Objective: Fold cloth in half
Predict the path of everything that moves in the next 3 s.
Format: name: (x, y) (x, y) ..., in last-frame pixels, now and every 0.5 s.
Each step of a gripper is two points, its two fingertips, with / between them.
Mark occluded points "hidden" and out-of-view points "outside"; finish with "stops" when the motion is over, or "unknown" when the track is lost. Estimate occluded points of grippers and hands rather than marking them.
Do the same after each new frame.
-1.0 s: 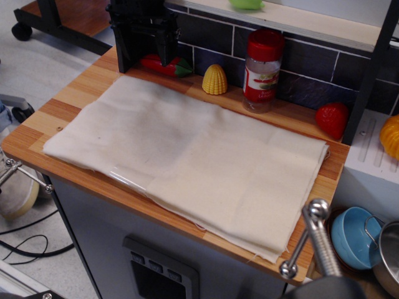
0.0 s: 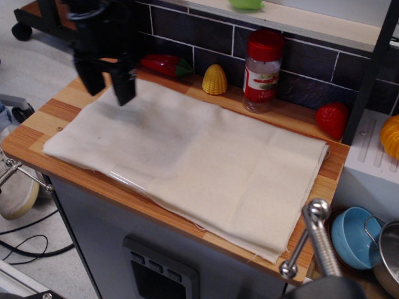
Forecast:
cream cloth: (193, 159) (193, 159) (192, 158) (192, 158) (194, 159) (210, 157) (228, 162)
black robot gripper: (95, 93)/(125, 103) (75, 103)/(103, 116) (73, 108)/(97, 120) (82, 112)/(98, 119) (93, 113)/(101, 118) (126, 85)/(133, 90) (177, 80)/(183, 85)

